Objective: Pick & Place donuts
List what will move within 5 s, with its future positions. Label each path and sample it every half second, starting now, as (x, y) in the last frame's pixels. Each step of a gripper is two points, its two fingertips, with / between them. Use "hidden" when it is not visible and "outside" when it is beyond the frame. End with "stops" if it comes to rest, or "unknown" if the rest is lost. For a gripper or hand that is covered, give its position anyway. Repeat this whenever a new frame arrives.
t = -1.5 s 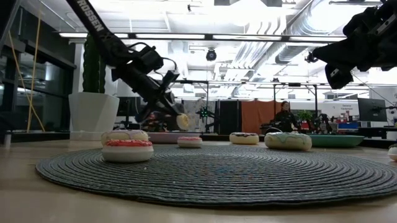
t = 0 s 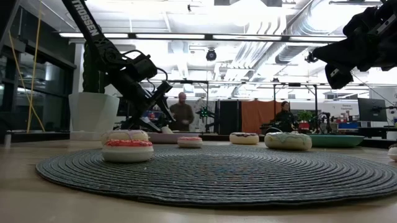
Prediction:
robot's left gripper: (163, 134)/(175, 123) (163, 130)/(174, 119) (156, 121)/(167, 111) (172, 95)/(173, 84) (152, 87)/(135, 76) (129, 86)/(97, 78) (136, 90)/(93, 84) (154, 98)/(102, 97) (162, 125)/(106, 135) (161, 136)/(102, 146) (159, 149)/(101, 158)

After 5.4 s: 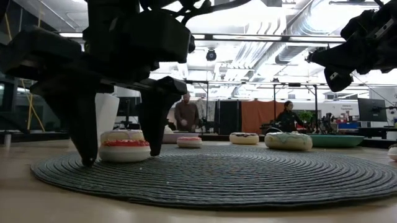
small red-iced donut: (125, 151) (125, 151) (119, 150) (114, 151) (119, 138) (129, 106) (138, 74) (168, 81) (184, 89) (177, 99) (171, 110)
round gray woven placemat: (216, 174) (216, 175) (210, 175) (205, 175) stops
robot's left gripper: (156, 156)/(94, 165) (151, 159)/(95, 167) (140, 157)/(93, 161) (143, 153)/(96, 157) (139, 152)/(97, 157) (132, 147)/(100, 149) (157, 82)/(134, 74) (188, 82)/(190, 75) (184, 96)/(191, 93) (174, 104)/(183, 102) (167, 113)/(175, 112)

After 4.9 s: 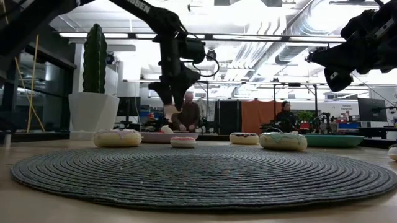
small red-iced donut: (172, 110) (164, 111) (161, 123) (160, 130) (159, 132) stops
robot's left gripper: (170, 112)/(178, 112) (163, 114)/(170, 114) (163, 127)/(162, 127) (164, 131)/(159, 132) (165, 131)/(159, 132) (173, 131)/(168, 131) (170, 133)/(163, 134) (169, 123)/(163, 125) (182, 111)/(177, 110) (187, 111)/(190, 108) (194, 109)/(201, 103)

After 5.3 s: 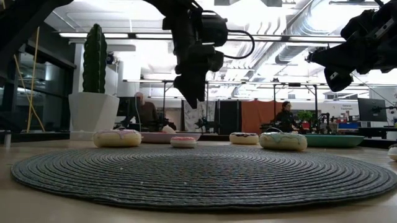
small pink-iced donut: (183, 142) (183, 142) (183, 142) (183, 142) (183, 142) (183, 142) (183, 142) (181, 142) (177, 142) (172, 142) (169, 140)
large lavender-iced donut: (117, 138) (117, 138) (117, 138) (117, 138) (117, 138) (117, 138) (117, 138) (113, 138) (108, 138) (101, 138) (96, 138)
large blue-iced donut: (283, 141) (283, 141) (283, 141) (283, 141) (283, 141) (283, 141) (283, 141) (281, 141) (278, 141) (271, 141) (265, 141)
round gray woven placemat: (205, 175) (205, 175) (205, 175) (205, 175) (205, 175) (205, 175) (205, 175) (198, 177) (191, 179) (181, 178) (173, 177)
robot's left gripper: (195, 108)/(202, 102) (183, 109)/(197, 105) (182, 115)/(196, 116) (181, 126)/(195, 128) (180, 136)/(193, 140) (184, 136)/(194, 139) (182, 141)/(192, 146) (185, 144)/(196, 149) (179, 146)/(188, 151) (178, 147)/(186, 150) (172, 146)/(178, 149)

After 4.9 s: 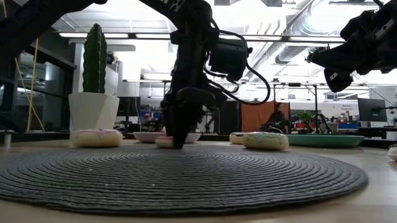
small pink-iced donut: (168, 142) (175, 128) (182, 114) (180, 113) (178, 117) (182, 122) (185, 124) (186, 126) (187, 128) (188, 131) (188, 134)
robot's left gripper: (172, 146)/(178, 150) (171, 143)/(176, 146) (185, 117)/(192, 116) (180, 118)/(191, 118) (175, 121)/(184, 121) (185, 125)/(185, 125) (189, 129)/(184, 130) (187, 129)/(179, 131) (193, 130)/(187, 132) (193, 131)/(192, 134) (197, 125)/(197, 129)

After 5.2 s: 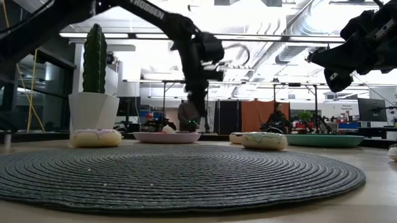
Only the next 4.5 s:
robot's left gripper: (205, 114)/(205, 117) (227, 90)/(225, 86) (205, 74)/(204, 61) (152, 70)/(153, 59) (116, 90)/(115, 86) (93, 113)/(91, 115) (98, 123)/(94, 127) (102, 127)/(98, 132) (103, 132)/(100, 136) (104, 137)/(101, 141)

